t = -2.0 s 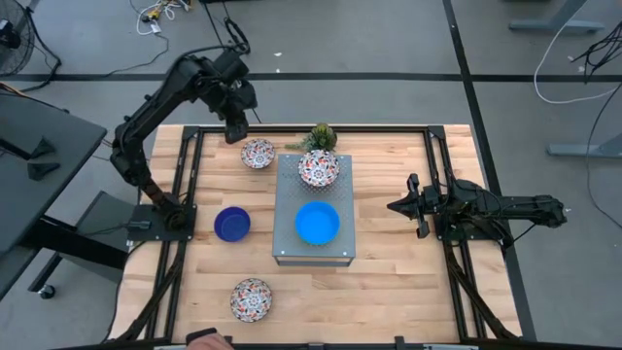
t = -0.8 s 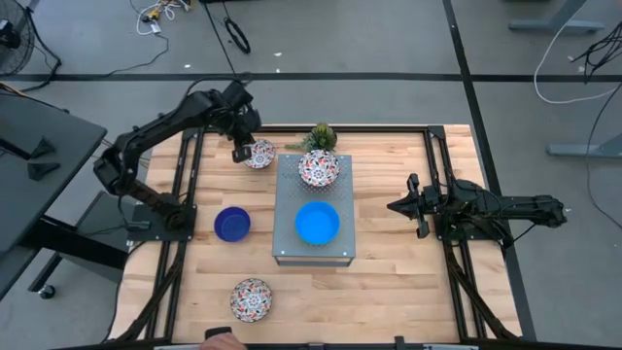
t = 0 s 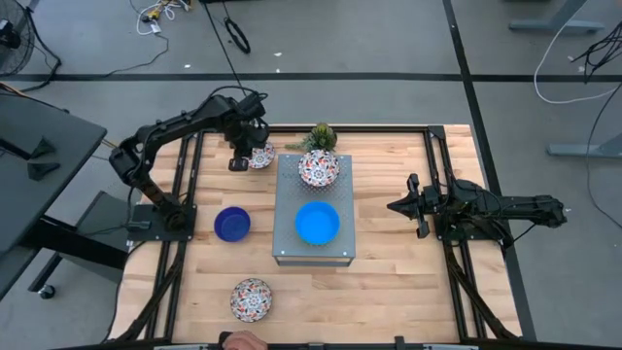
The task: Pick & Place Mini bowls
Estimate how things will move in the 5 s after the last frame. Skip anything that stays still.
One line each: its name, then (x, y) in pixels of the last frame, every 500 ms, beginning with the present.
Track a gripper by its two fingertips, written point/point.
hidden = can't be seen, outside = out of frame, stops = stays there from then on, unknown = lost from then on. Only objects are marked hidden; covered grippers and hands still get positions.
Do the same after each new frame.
small patterned bowl: (258, 153) (258, 153) (258, 153) (258, 153) (257, 153) (256, 153) (255, 153) (255, 152) (248, 136) (247, 122) (257, 111)
robot's left gripper: (253, 157)/(253, 157) (253, 162)/(252, 169) (254, 163)/(252, 176) (253, 164)/(252, 174) (254, 165)/(253, 171) (253, 167)/(253, 170) (253, 167)/(253, 168) (253, 162)/(253, 162) (246, 153)/(246, 153) (248, 139)/(248, 140) (253, 129)/(253, 129)

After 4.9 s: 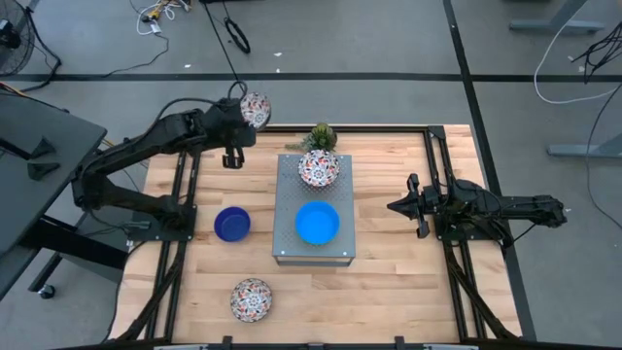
small patterned bowl: (253, 111) (275, 112) (297, 117) (310, 129) (319, 147) (322, 160) (319, 164) stops
robot's left gripper: (251, 129)/(251, 130) (268, 131)/(268, 131) (288, 134)/(288, 134) (296, 143)/(296, 144) (303, 161)/(303, 161) (304, 170)/(304, 170) (303, 174)/(303, 174) (304, 174)/(303, 175) (305, 173)/(302, 176) (306, 168)/(302, 173) (304, 166)/(300, 172)

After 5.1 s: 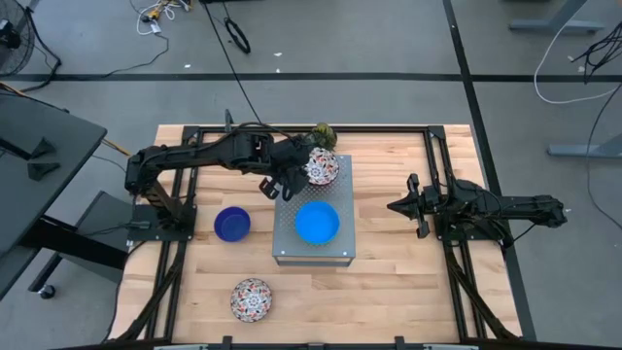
robot's left gripper: (304, 166)/(300, 172) (301, 169)/(300, 170) (302, 164)/(302, 164) (302, 160)/(302, 160) (302, 159)/(302, 159) (302, 161)/(302, 162) (301, 162)/(301, 162) (299, 163)/(299, 163) (297, 162)/(297, 162) (275, 170)/(275, 170) (251, 195)/(250, 195)

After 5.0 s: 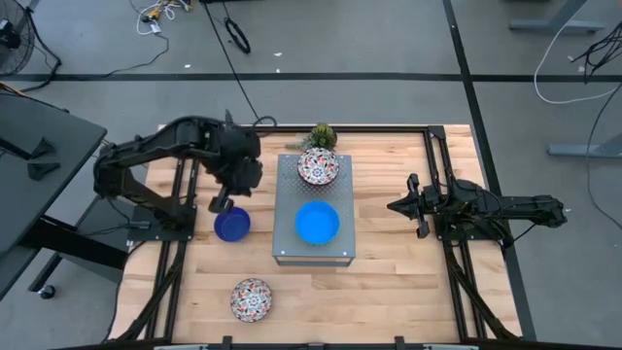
robot's left gripper: (251, 195)/(250, 195) (246, 211)/(246, 211) (247, 208)/(247, 208) (234, 214)/(234, 214) (228, 232)/(228, 232) (225, 239)/(225, 239) (226, 242)/(226, 248) (226, 239)/(225, 254) (223, 239)/(221, 252) (227, 235)/(225, 248) (225, 233)/(224, 245)

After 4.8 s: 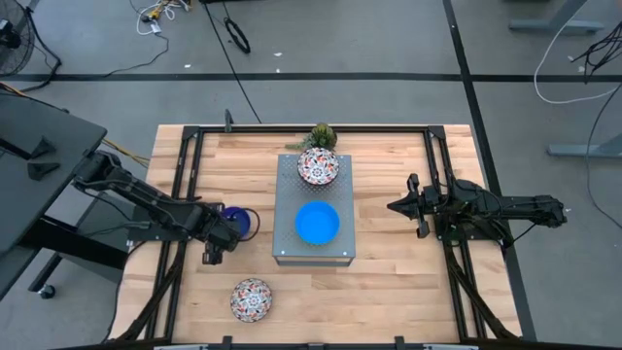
dark blue bowl: (231, 224) (231, 224) (231, 224) (227, 222) (226, 221) (229, 214) (238, 203) (255, 192) (279, 183) (303, 186) (317, 202)
robot's left gripper: (225, 232)/(224, 245) (226, 236)/(225, 244) (227, 238)/(227, 244) (227, 242)/(227, 242) (226, 242)/(226, 242) (228, 234)/(228, 234) (235, 226)/(235, 226) (248, 212)/(248, 213) (271, 204)/(271, 204) (295, 204)/(295, 204) (302, 221)/(302, 221)

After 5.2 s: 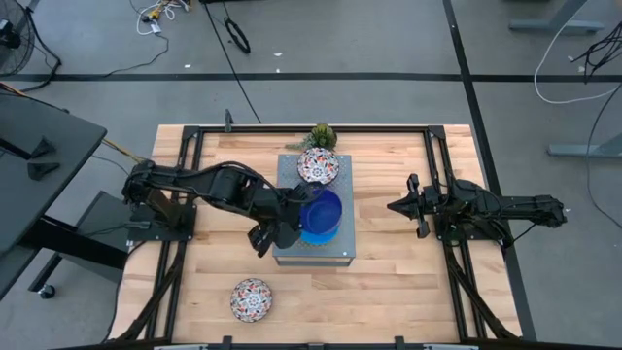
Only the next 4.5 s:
robot's left gripper: (302, 225)/(302, 226) (301, 227)/(301, 227) (299, 226)/(298, 226) (299, 226)/(299, 226) (300, 225)/(299, 226) (300, 227)/(299, 228) (304, 225)/(297, 228) (301, 222)/(292, 228) (299, 211)/(293, 219) (297, 218)/(296, 219)

